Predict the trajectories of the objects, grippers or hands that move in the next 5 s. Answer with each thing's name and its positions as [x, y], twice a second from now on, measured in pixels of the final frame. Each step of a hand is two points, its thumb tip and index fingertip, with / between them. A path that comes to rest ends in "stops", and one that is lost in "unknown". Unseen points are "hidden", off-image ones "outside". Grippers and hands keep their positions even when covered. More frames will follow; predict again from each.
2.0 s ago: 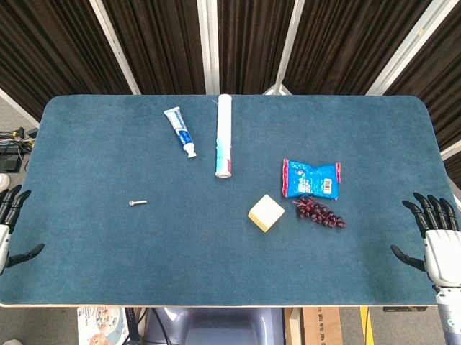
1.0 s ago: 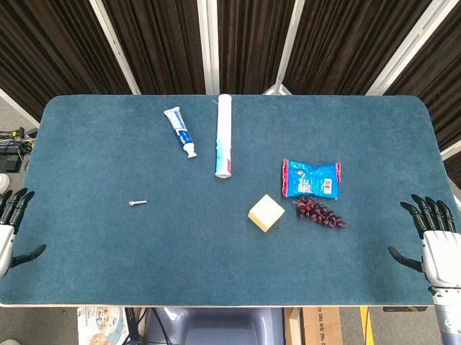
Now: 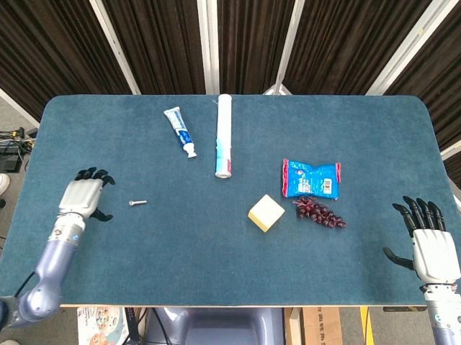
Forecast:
left robot hand: [112, 216]/[115, 183] [133, 213]/[133, 189] [140, 209]/[138, 190] [144, 208]/[143, 192] [145, 207]/[145, 195] [143, 207]/[145, 199] [142, 207]/[143, 200] stops

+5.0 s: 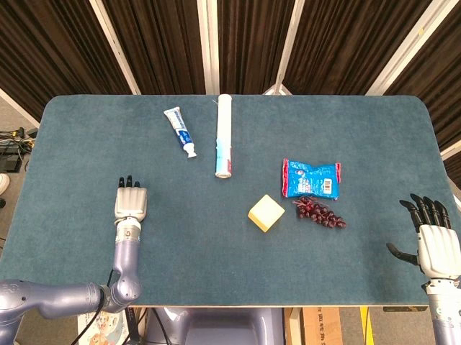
small silver bolt: hidden hidden [143, 203] [153, 200] [157, 198] [157, 198] [157, 200] [156, 202] [154, 203] stops
left robot hand: [140, 206]/[141, 201] [145, 206]/[145, 201] [147, 204]/[147, 200] [156, 202]/[155, 197] [159, 201]/[158, 196] [159, 201]/[157, 196] [158, 203]/[158, 197] [158, 205]/[157, 200] [156, 206]/[155, 201] [153, 206]/[153, 201] [152, 207]/[151, 202]

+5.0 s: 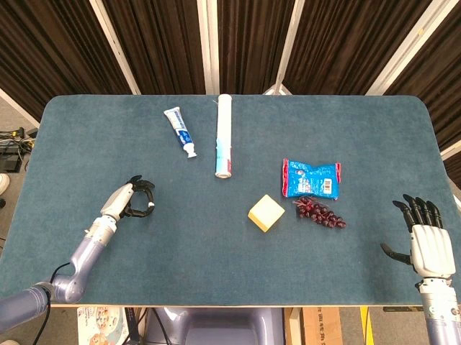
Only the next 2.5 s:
left robot hand: [152, 207]/[151, 202] [150, 207]/[150, 202] [149, 207]/[150, 196] [144, 209]/[146, 183] [113, 209]/[112, 171] [75, 206]/[71, 165]
right robot hand: [380, 244]/[393, 201] [381, 244]/[393, 201] [380, 244]/[392, 202] [379, 245]/[390, 203] [377, 247]/[386, 205] [373, 249]/[380, 206]

